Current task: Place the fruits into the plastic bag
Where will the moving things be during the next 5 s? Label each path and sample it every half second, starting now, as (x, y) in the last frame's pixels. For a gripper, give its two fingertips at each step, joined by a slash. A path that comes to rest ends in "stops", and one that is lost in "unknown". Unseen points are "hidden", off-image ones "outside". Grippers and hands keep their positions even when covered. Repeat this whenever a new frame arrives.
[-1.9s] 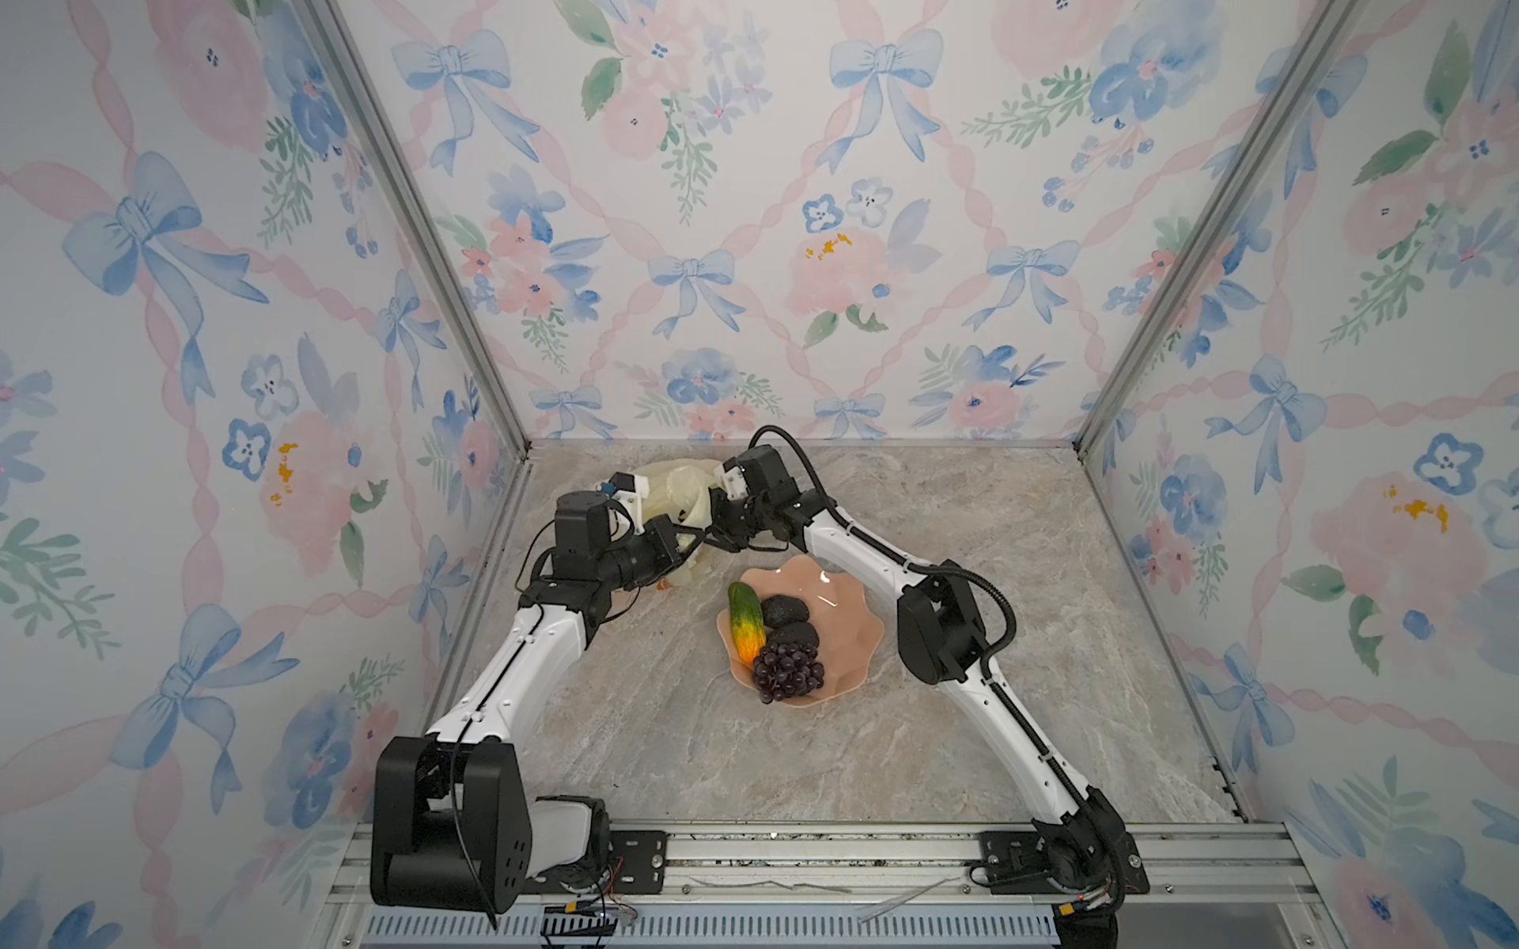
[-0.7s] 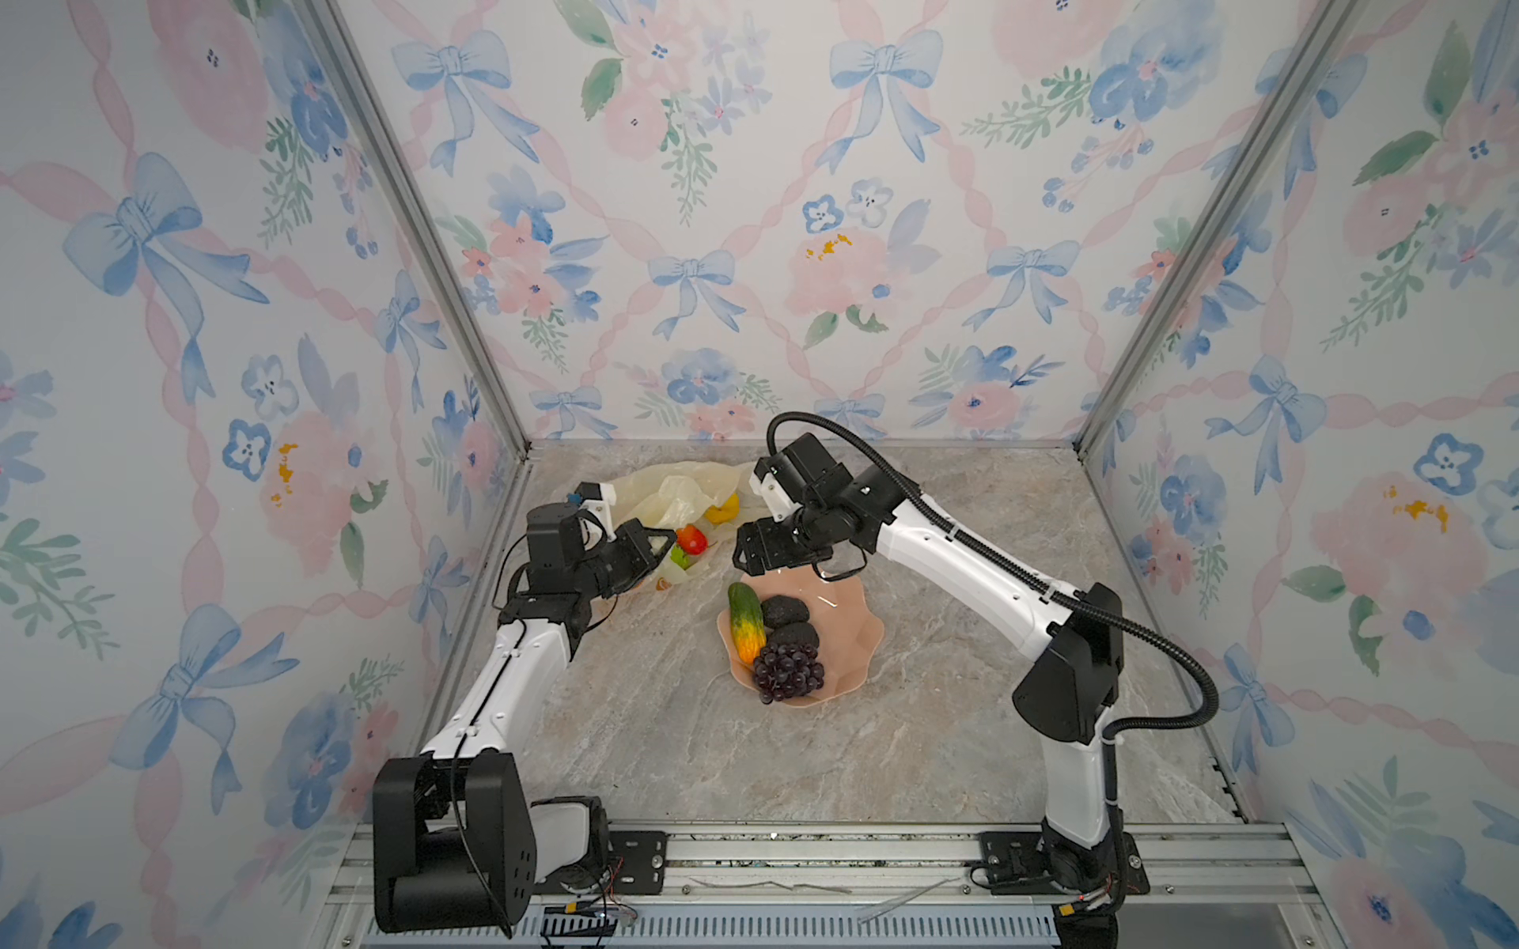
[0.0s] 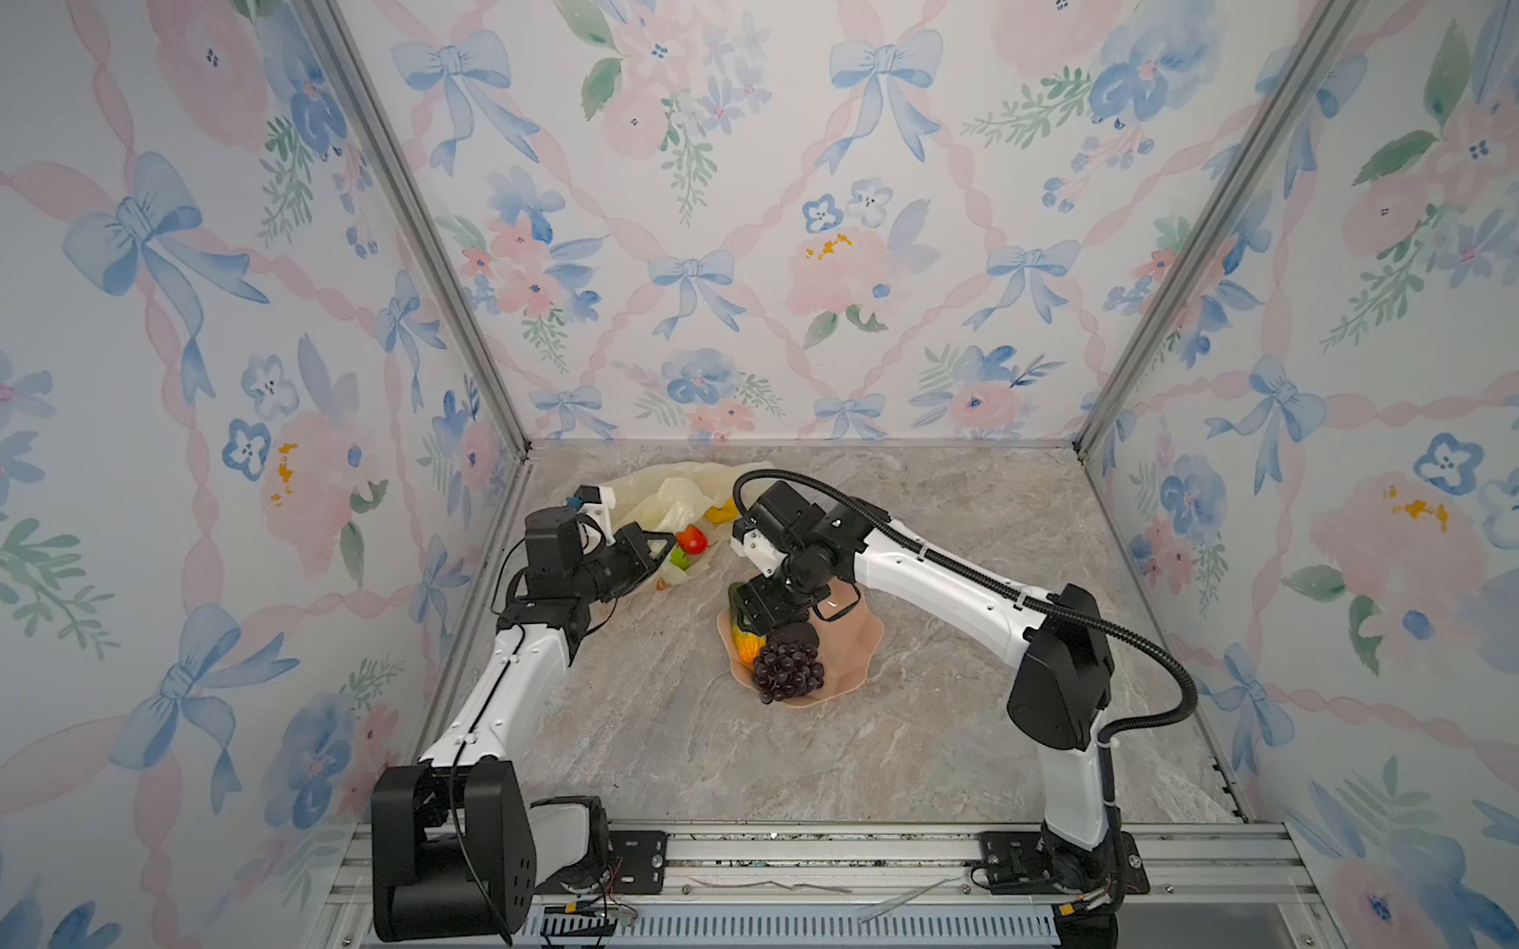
green-orange mango: (745, 624) (745, 624) (745, 624) (747, 624) (749, 624) (755, 626) (764, 604) (767, 557) (741, 515) (708, 515) (681, 515)
robot's right gripper: (741, 627)/(782, 604) (724, 623)/(761, 602) (725, 617)/(761, 600) (727, 616)/(763, 600) (732, 611)/(767, 597) (738, 609)/(759, 601) (750, 579)/(767, 578) (774, 526)/(785, 535) (757, 486)/(763, 497) (733, 489)/(738, 501) (693, 496)/(699, 508)

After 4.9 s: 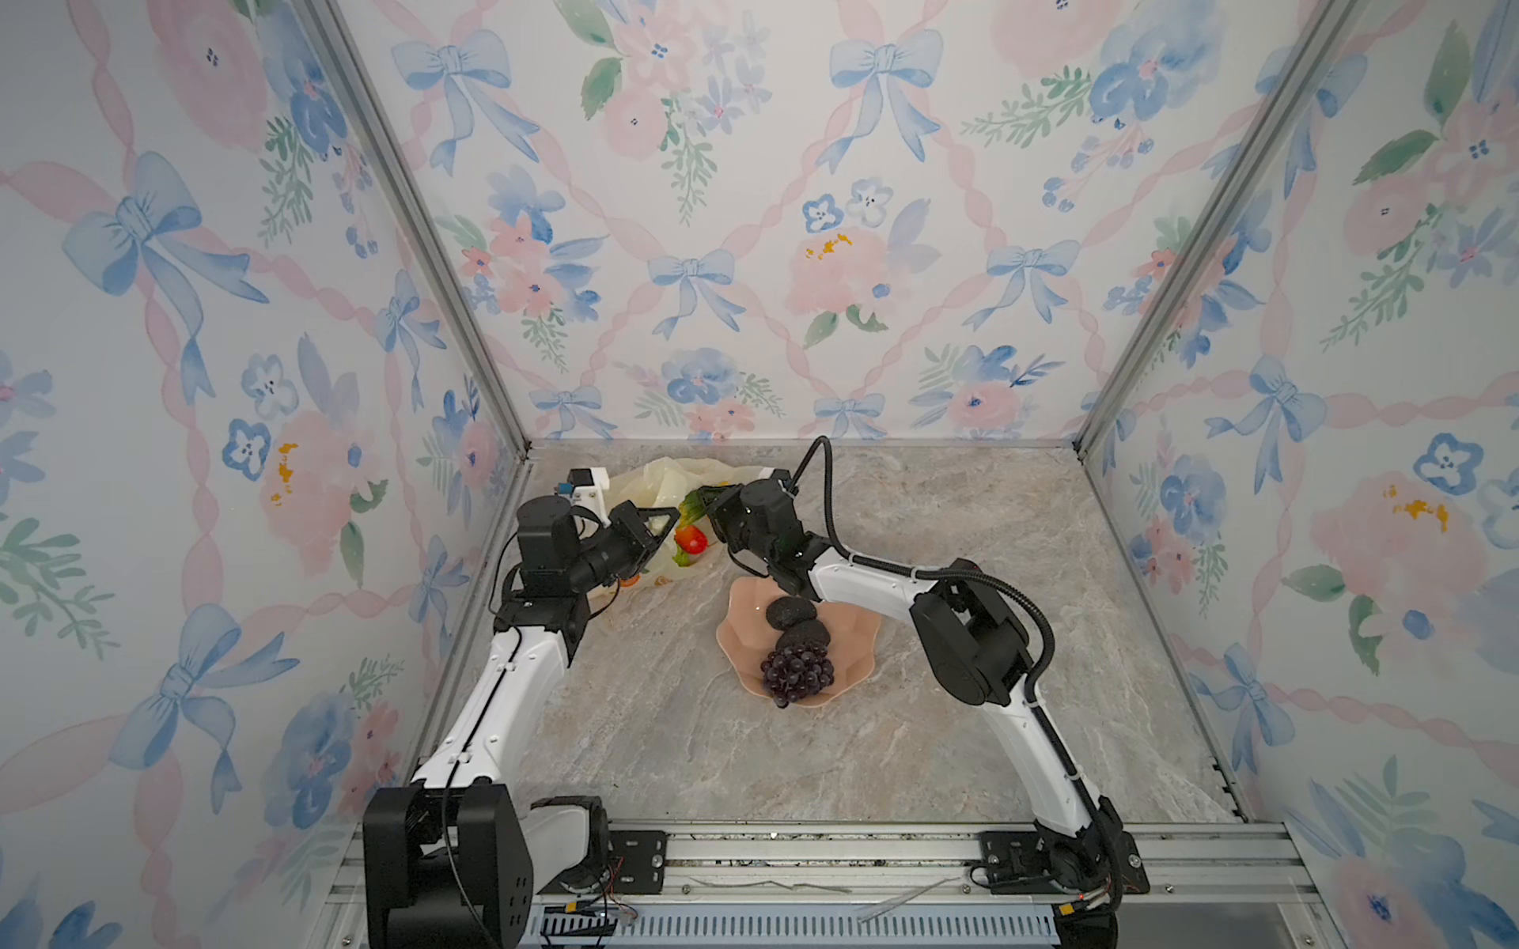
robot's left gripper: (677, 513)/(677, 513) (683, 514)/(684, 513) (675, 513)/(676, 512) (666, 516)/(666, 516) (667, 530)/(668, 530) (666, 530)/(666, 530) (668, 537)/(668, 537) stops
robot's right gripper: (699, 491)/(704, 502) (662, 498)/(674, 521) (659, 507)/(680, 531) (699, 505)/(739, 523) (755, 569)/(810, 551) (769, 606)/(815, 572) (771, 618)/(815, 583) (771, 627)/(813, 590) (769, 635)/(810, 597) (774, 634)/(813, 600) (778, 626)/(809, 602)

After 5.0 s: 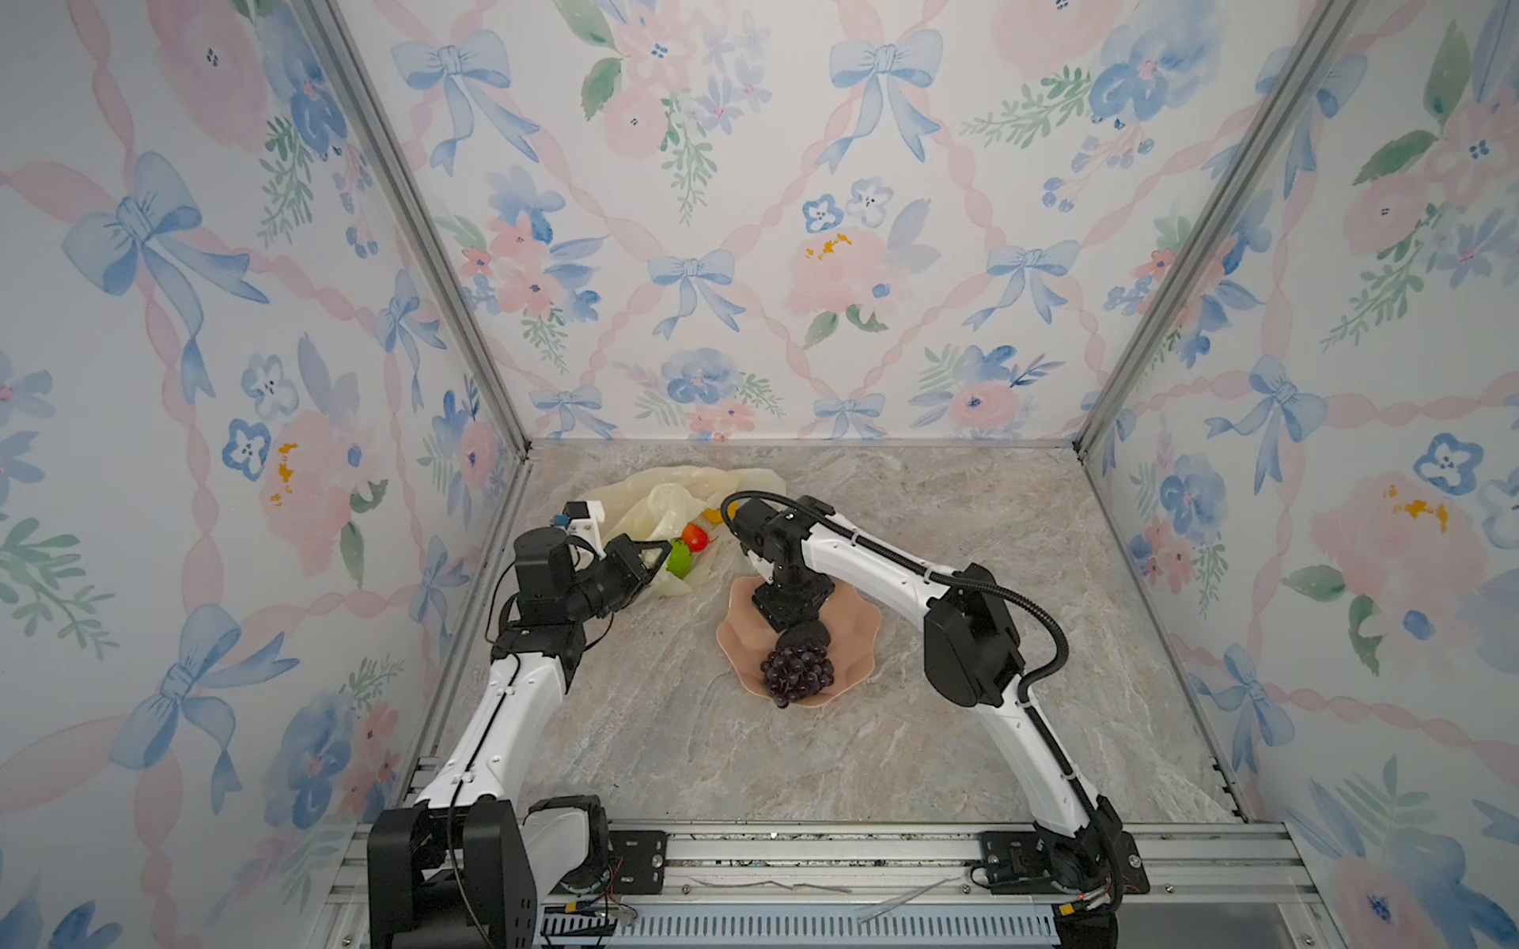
dark avocado: (786, 607) (790, 591) (788, 572) (758, 544) (707, 529) (695, 512) (690, 507) (683, 509) stops
robot's right gripper: (778, 626)/(809, 602) (782, 605)/(815, 584) (777, 583)/(813, 569) (741, 534)/(769, 546) (688, 524)/(710, 545) (665, 503)/(682, 527) (660, 480)/(685, 514) (665, 491)/(693, 522) (694, 493)/(736, 511) (763, 544)/(820, 533) (804, 627)/(861, 608)

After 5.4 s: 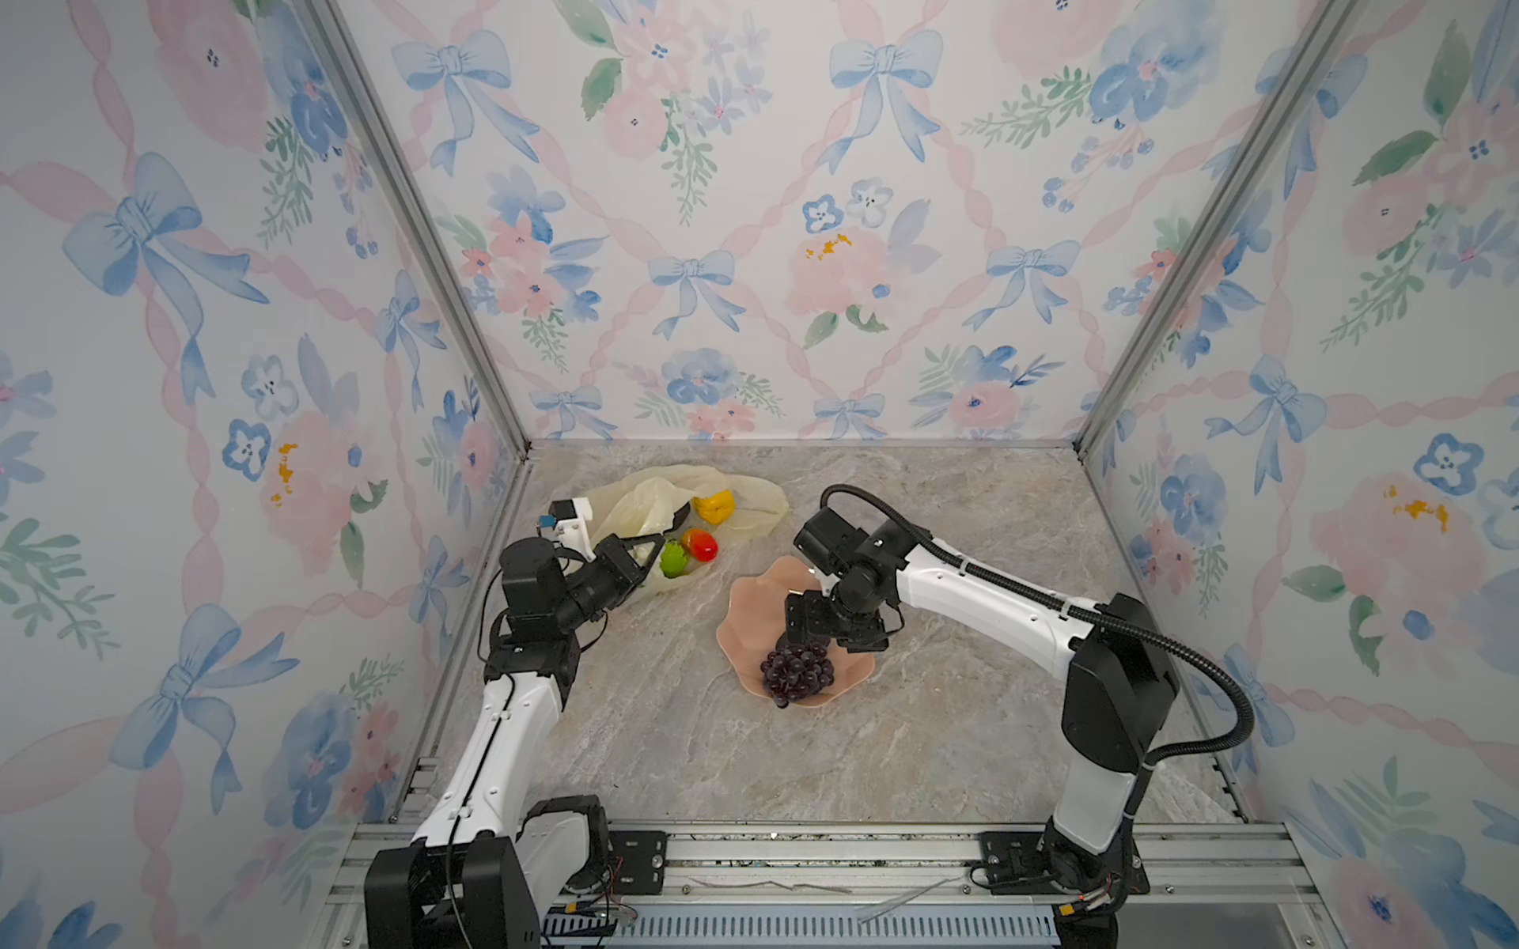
dark brown oval fruit: (805, 638) (805, 638) (806, 637) (811, 634) (812, 632) (810, 627) (812, 614) (813, 588) (771, 554) (730, 534) (705, 530)
robot's right gripper: (787, 645)/(846, 649) (766, 647)/(823, 663) (766, 651)/(823, 667) (784, 639)/(841, 654) (791, 630)/(847, 644) (785, 626)/(839, 639) (786, 624)/(834, 634) (792, 585)/(840, 597) (759, 545)/(800, 564) (692, 524)/(726, 546) (644, 517)/(674, 542)

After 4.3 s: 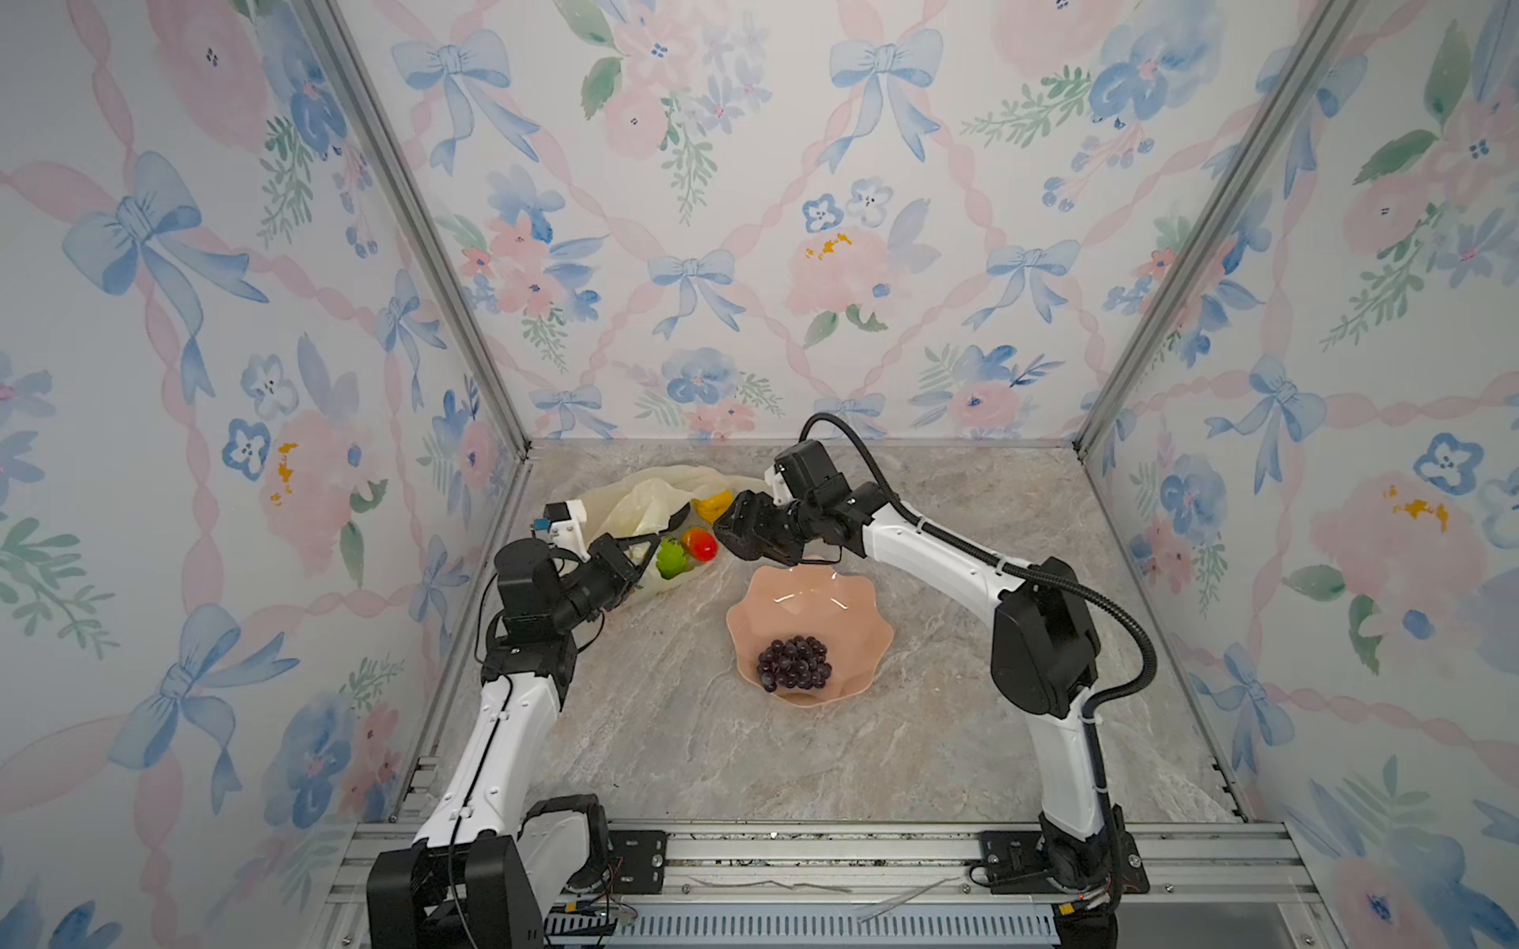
dark brown oval fruit: (741, 536) (715, 532) (690, 528) (669, 524) hidden hidden hidden hidden hidden hidden hidden
purple grape bunch: (793, 664) (793, 664) (793, 664) (793, 664) (793, 664) (793, 664) (793, 664) (793, 664) (792, 659) (790, 650) (797, 614)
robot's right gripper: (717, 527)/(753, 548) (661, 520)/(692, 544) (634, 521)/(667, 550) (641, 525)/(677, 551) (681, 527)/(728, 532) (774, 602)/(817, 559) (817, 688)/(817, 619) (803, 694)/(797, 630) (791, 674)/(792, 619) (789, 667)/(793, 626) (797, 612)/(804, 601)

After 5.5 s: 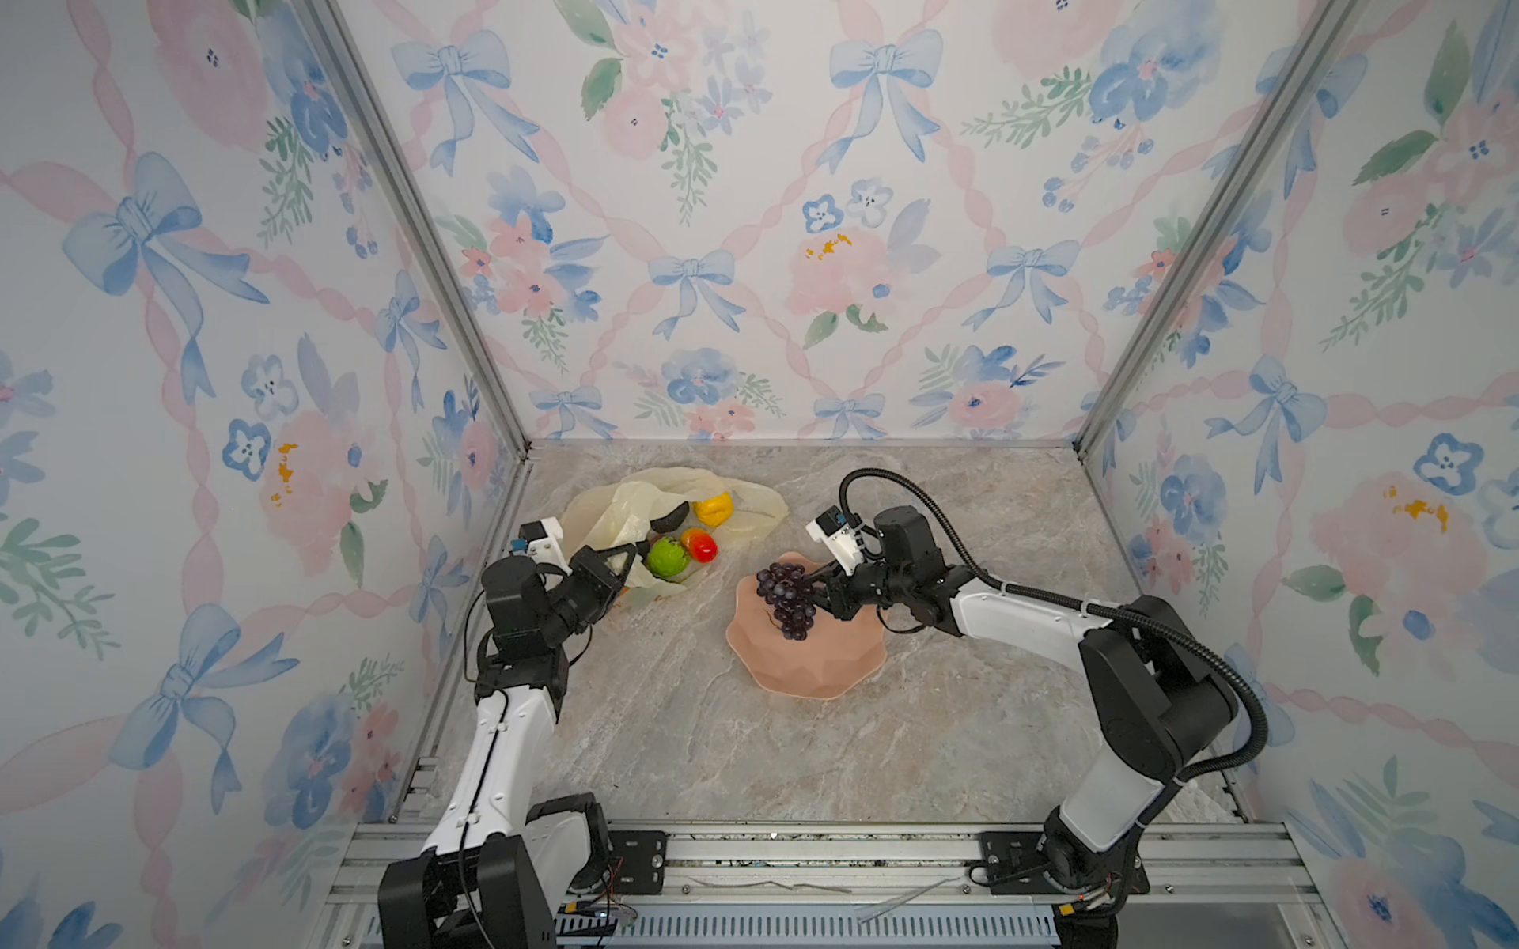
purple grape bunch: (788, 595) (781, 565) (738, 553) (700, 540) (683, 523) (679, 520) (672, 560) (664, 569) (662, 567) (665, 572) (667, 579)
robot's left gripper: (634, 549)/(634, 548) (644, 549)/(644, 548) (651, 550)/(652, 549) (661, 537)/(661, 536) (679, 554)/(679, 553) (682, 552)/(682, 552) (673, 549)/(673, 548) (654, 558)/(654, 558) (641, 567)/(642, 566) stops
robot's right gripper: (794, 590)/(799, 586) (791, 559)/(794, 557) (746, 549)/(749, 548) (701, 531)/(704, 533) (680, 510)/(683, 513) (664, 498)/(669, 503) (623, 548)/(630, 554) (619, 556)/(640, 568) (624, 557)/(660, 563) (651, 567)/(694, 544) (698, 564)/(738, 535)

